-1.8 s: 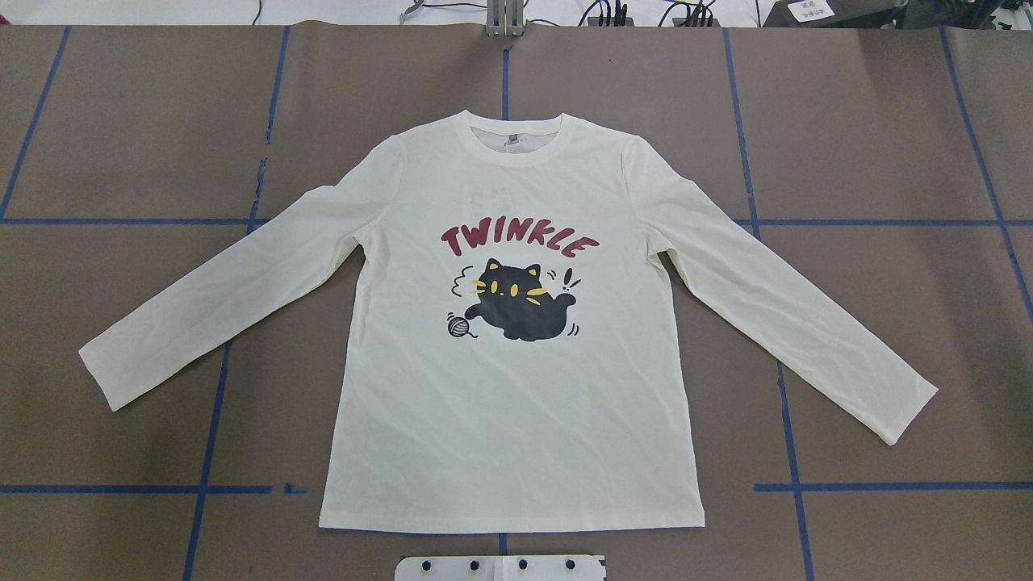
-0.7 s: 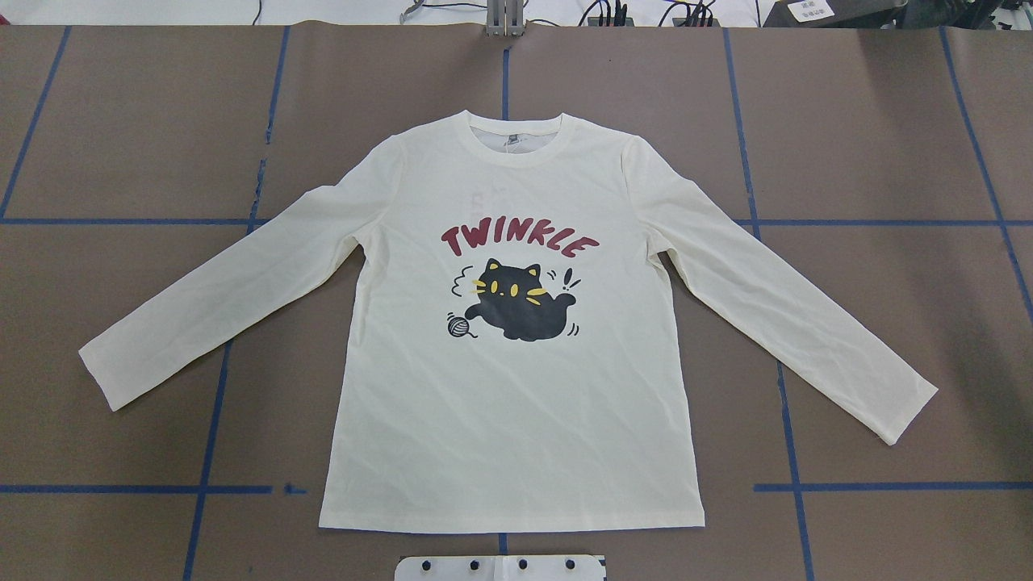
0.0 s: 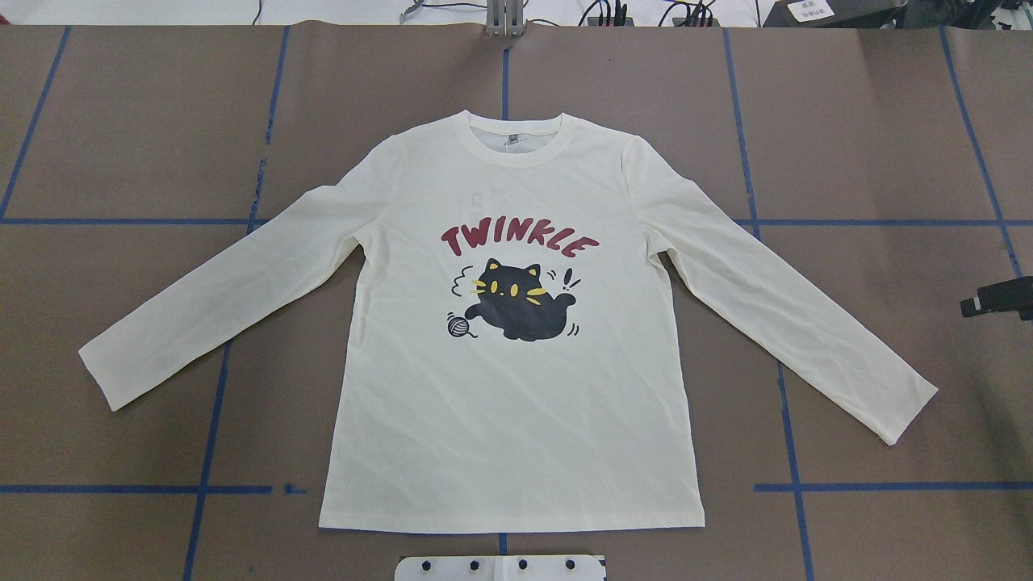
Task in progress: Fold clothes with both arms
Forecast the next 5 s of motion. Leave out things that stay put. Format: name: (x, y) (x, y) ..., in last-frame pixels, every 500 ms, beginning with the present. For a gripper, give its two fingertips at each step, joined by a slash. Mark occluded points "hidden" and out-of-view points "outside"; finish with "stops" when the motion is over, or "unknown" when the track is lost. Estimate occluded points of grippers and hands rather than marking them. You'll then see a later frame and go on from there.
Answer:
robot's right gripper: (966, 309)/(1019, 312) (904, 366)/(964, 373) (875, 386)/(935, 394) (883, 395)/(944, 403) (884, 399)/(945, 407) (882, 403)/(942, 411) (883, 405)/(926, 411) (892, 410)/(903, 411) (887, 401)/(889, 401) (852, 355)/(854, 356) (752, 254)/(754, 254)

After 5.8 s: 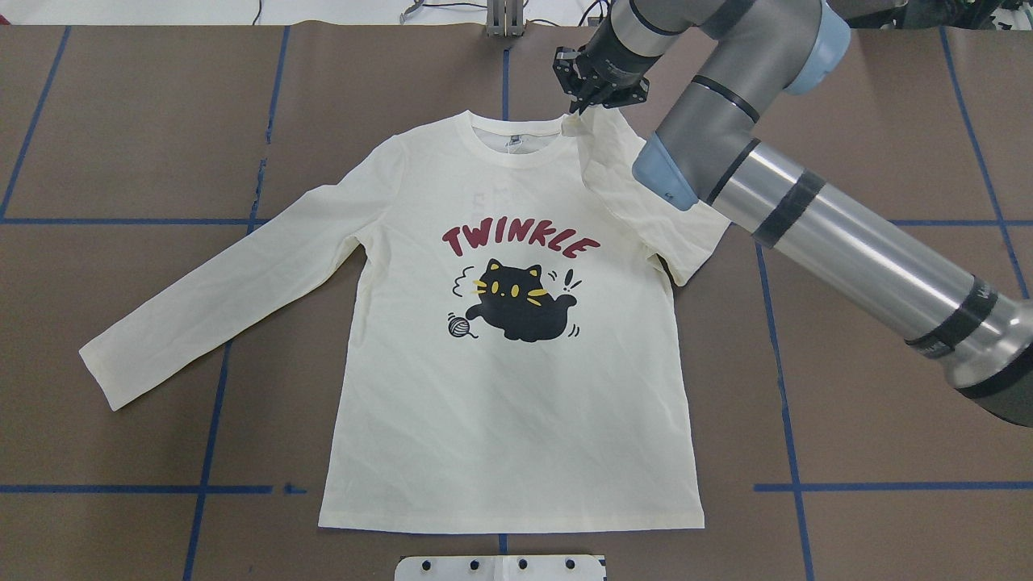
robot's left gripper: outside outside outside outside outside outside outside/(61, 237) (93, 343)/(152, 320) (85, 376)/(145, 352) (67, 382)/(129, 360) (69, 382)/(127, 361)
robot's right gripper: (574, 111)/(576, 111) (468, 95)/(469, 95) (406, 110)/(408, 110) (383, 128)/(385, 129) (342, 140)/(384, 149) (351, 141)/(413, 158) (498, 147)/(560, 158) (712, 173)/(775, 169) (828, 185)/(889, 176) (849, 186)/(910, 179) (855, 181)/(916, 175)

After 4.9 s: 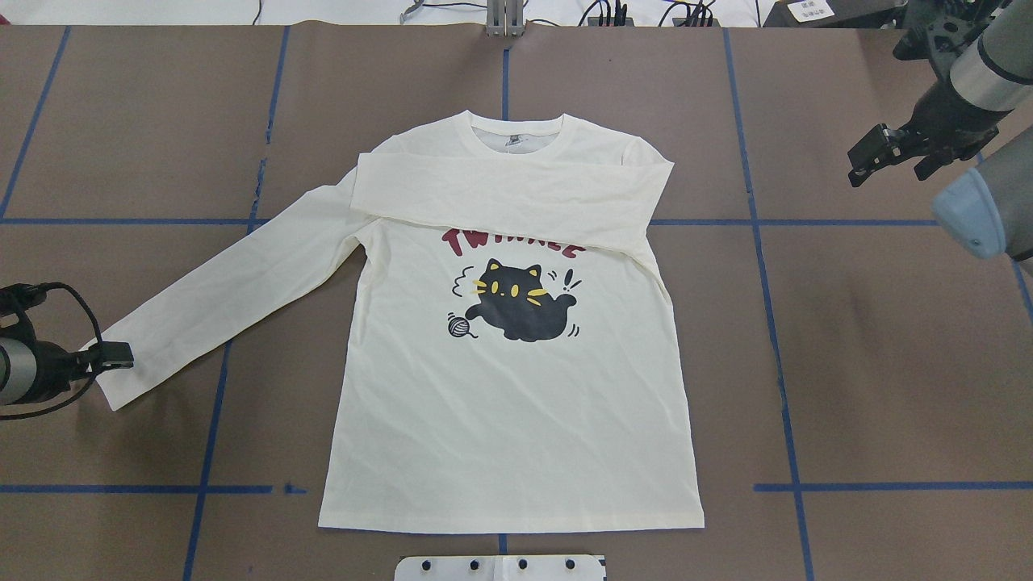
white long-sleeve cat shirt: (479, 326) (479, 326) (479, 326) (478, 328) (481, 328) (488, 326) (497, 325) (508, 327) stops
robot's left gripper: (66, 383)/(127, 361) (75, 380)/(126, 362) (88, 377)/(119, 365) (106, 371)/(110, 369) (126, 356)/(127, 356) (200, 282)/(202, 281) (306, 199)/(308, 198) (448, 130)/(449, 129) (579, 112)/(580, 111) (611, 120)/(613, 119) (632, 131)/(633, 130)
robot's right gripper: (854, 182)/(915, 176) (856, 179)/(917, 173) (855, 177)/(916, 171) (855, 176)/(916, 171) (870, 181)/(932, 176) (908, 201)/(971, 198) (945, 221)/(1008, 219) (960, 228)/(1024, 227) stops

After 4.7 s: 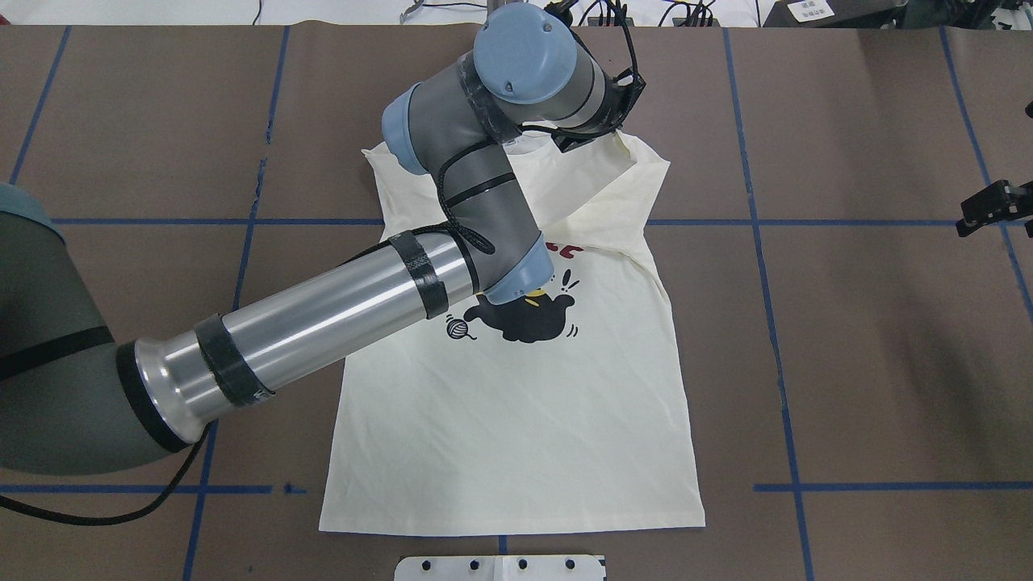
robot's left gripper: (614, 125)/(615, 124) (644, 139)/(645, 138) (656, 153)/(661, 150) (656, 181)/(699, 152) (610, 183)/(666, 154) (515, 204)/(573, 186) (396, 239)/(460, 234) (289, 270)/(356, 275) (259, 278)/(328, 286) stops
robot's right gripper: (962, 231)/(1026, 231) (962, 232)/(1026, 232) (961, 231)/(1025, 232) (958, 227)/(1021, 227) (942, 212)/(1004, 214) (888, 214)/(947, 221) (809, 247)/(869, 259) (715, 323)/(777, 339) (660, 430)/(722, 446) (658, 487)/(721, 500) (663, 494)/(724, 507)

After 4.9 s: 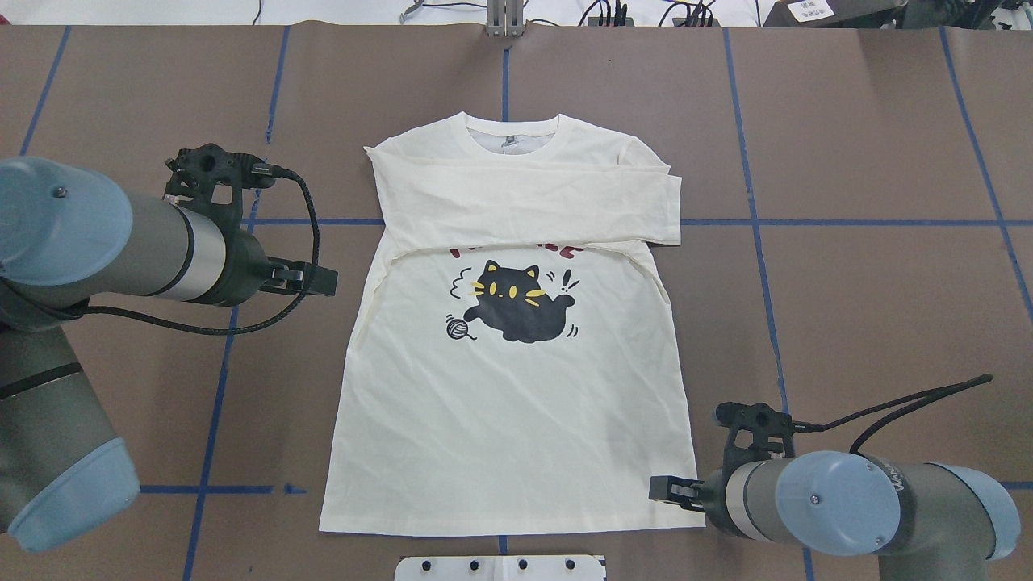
robot's left gripper: (260, 278)/(329, 286) (260, 278)/(329, 286) (259, 278)/(328, 286) (256, 291)/(324, 294) (291, 411)/(356, 398) (304, 499)/(369, 481) (305, 522)/(365, 505) (307, 520)/(359, 505) (317, 518)/(349, 509) (336, 514)/(338, 513) (327, 516)/(329, 516)
robot's right gripper: (662, 493)/(724, 505) (667, 498)/(721, 509) (682, 504)/(698, 507) (685, 504)/(687, 504) (678, 500)/(680, 500) (674, 496)/(677, 497) (670, 496)/(672, 497) (670, 495)/(672, 495) (673, 493)/(675, 493) (674, 492)/(677, 493) (686, 489)/(689, 490)

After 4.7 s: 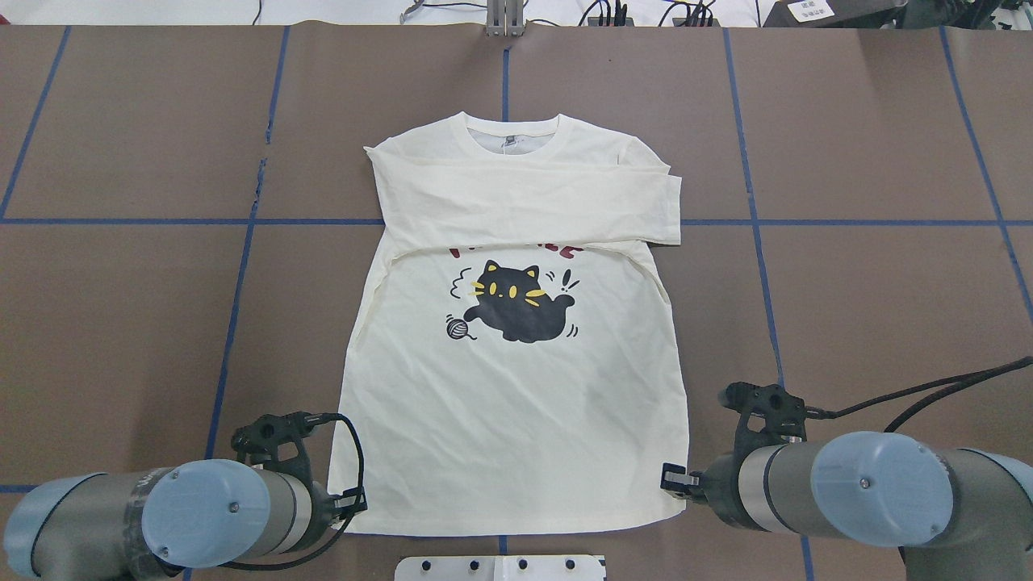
white long-sleeve cat shirt: (513, 328) (513, 345) (514, 376) (513, 375) (511, 334) (508, 293) (500, 275) (505, 269) stops
robot's left gripper: (335, 513)/(337, 513) (323, 526)/(325, 525) outside (321, 553)/(322, 553) (307, 423)/(309, 423) (323, 295)/(324, 295) (312, 210)/(313, 209) (335, 193)/(336, 192) (333, 185)/(335, 185) (336, 182)/(337, 182) (341, 183)/(344, 182)
robot's right gripper: (677, 489)/(679, 490) (697, 500)/(700, 501) (712, 561)/(714, 562) (708, 509)/(710, 509) (681, 370)/(684, 371) (669, 243)/(671, 244) (646, 183)/(648, 184) (652, 162)/(653, 163) (659, 169)/(660, 170) (654, 172)/(655, 173) (645, 173)/(653, 178)

